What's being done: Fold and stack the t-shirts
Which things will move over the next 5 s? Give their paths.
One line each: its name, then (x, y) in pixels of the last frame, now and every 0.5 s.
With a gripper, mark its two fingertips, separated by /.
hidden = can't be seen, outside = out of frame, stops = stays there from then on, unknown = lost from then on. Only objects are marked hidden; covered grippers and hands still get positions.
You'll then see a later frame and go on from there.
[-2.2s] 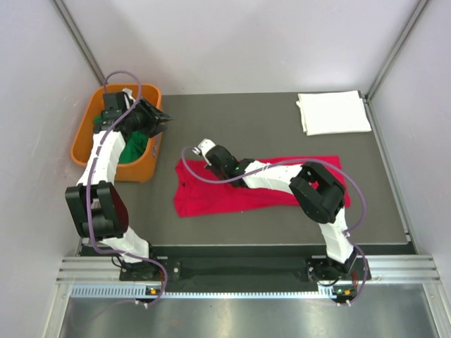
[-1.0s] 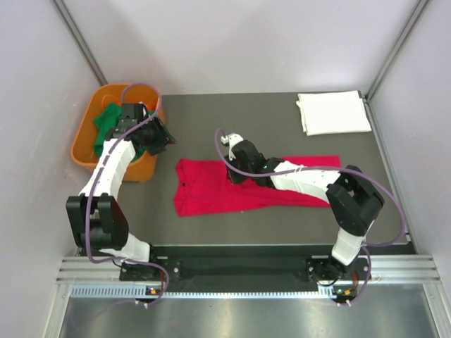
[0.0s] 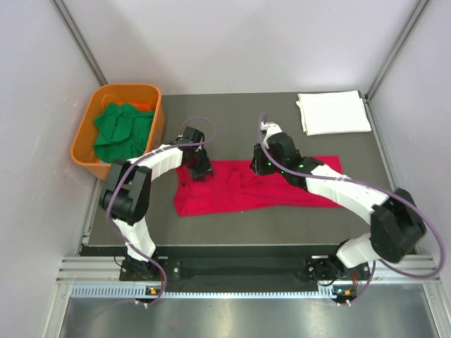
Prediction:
red t-shirt: (257, 184) (257, 184) (257, 184) (257, 184) (257, 184) (257, 184) (257, 182) (255, 176) (253, 165) (258, 160) (258, 159)
robot's left gripper: (206, 179)/(214, 176) (204, 166)/(212, 163) (204, 165)/(212, 163) (200, 159)/(210, 157) (189, 156)/(199, 154) (182, 161)/(190, 160) (185, 165)/(185, 165) (189, 146)/(189, 146) (200, 120)/(200, 120) (214, 109)/(214, 109) (213, 108)/(221, 104)
robot's right gripper: (251, 166)/(255, 165) (263, 158)/(269, 157) (272, 161)/(278, 162) (260, 162)/(267, 161) (247, 154)/(254, 152) (251, 162)/(258, 160) (253, 161)/(260, 159) (261, 157)/(268, 156) (274, 145)/(283, 145) (277, 144)/(285, 144) (280, 148)/(288, 148)

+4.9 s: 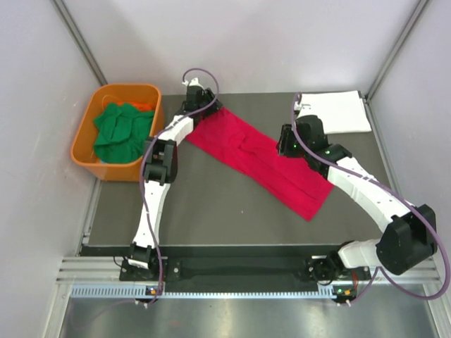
robot's left gripper: (214, 108)/(221, 104) (201, 94)/(212, 89) (202, 151)/(211, 147) (202, 152)/(211, 148) (206, 150)/(207, 149) (203, 149)/(203, 149) (197, 152)/(202, 151) (199, 146)/(206, 145) (203, 142)/(211, 140) (192, 144)/(202, 140) (187, 144)/(197, 139)
robot's right gripper: (279, 146)/(287, 146) (299, 177)/(308, 182) (312, 207)/(319, 213) (310, 217)/(315, 222) (310, 217)/(312, 219) (318, 217)/(318, 217) (316, 218)/(317, 219) (320, 200)/(324, 202) (316, 175)/(320, 177) (290, 137)/(297, 139) (296, 170)/(305, 172)

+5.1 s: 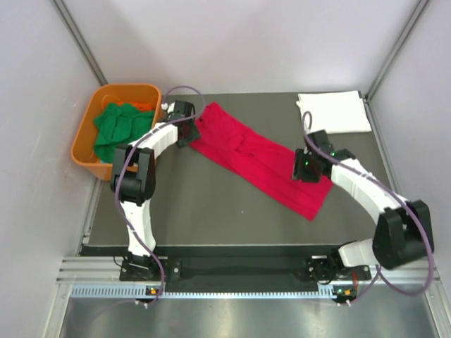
red t-shirt: (259, 160) (259, 160) (258, 159) (258, 157) (257, 156) (257, 156) (257, 156) (255, 156) (250, 158) (245, 160) (239, 160)
robot's left gripper: (186, 144)/(196, 139) (189, 145)/(191, 144) (191, 137)/(191, 137) (195, 129)/(195, 129) (194, 123)/(194, 123) (194, 123)/(194, 123) (194, 123)/(194, 123) (195, 122)/(195, 122) (197, 121)/(197, 121) (200, 116)/(200, 116) (203, 108)/(203, 108)
robot's right gripper: (294, 178)/(303, 180) (297, 208)/(304, 211) (300, 209)/(307, 212) (275, 205)/(283, 204) (276, 211)/(282, 209) (280, 216)/(286, 214) (282, 216)/(286, 215) (284, 216)/(284, 216) (262, 232)/(262, 232) (245, 231)/(245, 231) (223, 224)/(223, 224)

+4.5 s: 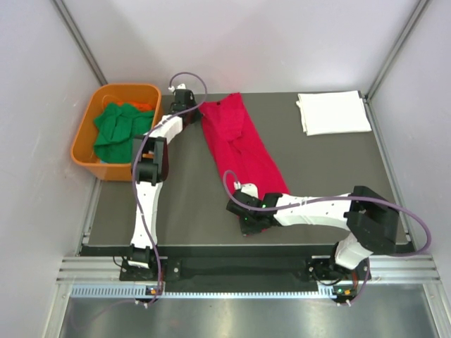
red t-shirt: (245, 160) (239, 160) (236, 159) (235, 159) (235, 159) (235, 159) (235, 159) (235, 162) stops
robot's left gripper: (200, 116)/(200, 116) (203, 108)/(203, 108) (202, 105)/(202, 105) (202, 107)/(207, 104) (195, 107)/(202, 103) (189, 142)/(198, 138) (189, 164)/(199, 162) (181, 171)/(191, 169) (194, 196)/(203, 193) (201, 204)/(210, 201) (205, 207)/(212, 205)
robot's right gripper: (245, 231)/(245, 231) (223, 224)/(223, 224) (217, 223)/(217, 223) (209, 220)/(213, 219) (251, 193)/(259, 193) (274, 209)/(281, 210) (268, 215)/(273, 216) (269, 225)/(271, 225) (273, 213)/(276, 213) (271, 220)/(274, 220) (267, 220)/(271, 220)

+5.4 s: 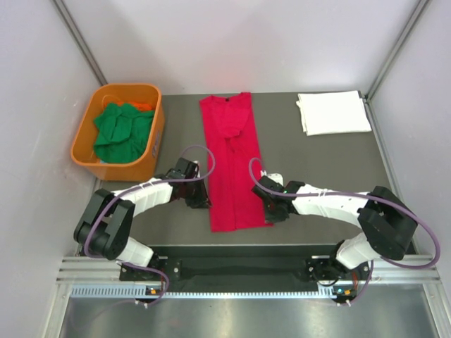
robot's left gripper: (210, 206)/(212, 206) (213, 205)/(213, 205) (212, 205)/(212, 205) (204, 206)/(204, 206) (205, 207)/(211, 205) (193, 204)/(198, 200) (195, 202)/(200, 199) (195, 203)/(200, 200) (195, 204)/(199, 201) stops
robot's right gripper: (269, 220)/(272, 220) (271, 220)/(271, 220) (273, 221)/(273, 221) (268, 226)/(268, 226) (274, 230)/(278, 231) (234, 220)/(239, 220) (224, 229)/(229, 228) (227, 228)/(230, 227) (230, 228)/(231, 228) (231, 224)/(231, 224) (240, 230)/(240, 230)

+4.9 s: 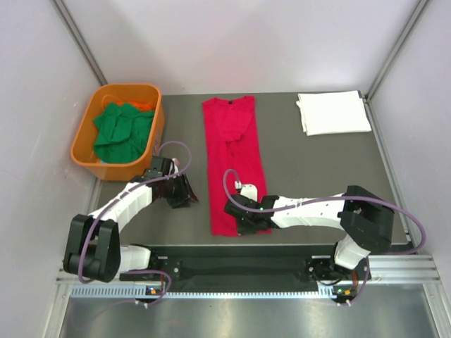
robot's left gripper: (191, 205)/(198, 201) (202, 222)/(210, 219) (209, 228)/(215, 224) (209, 224)/(209, 224) (203, 229)/(203, 229) (195, 226)/(199, 224) (215, 219)/(216, 218) (217, 225)/(218, 224) (215, 228)/(216, 228) stops
robot's right gripper: (240, 230)/(240, 230) (238, 230)/(238, 230) (239, 230)/(239, 230) (236, 230)/(236, 230) (230, 233)/(230, 233) (234, 223)/(239, 223) (231, 153)/(234, 153) (226, 157)/(230, 156) (223, 157)/(227, 157) stops

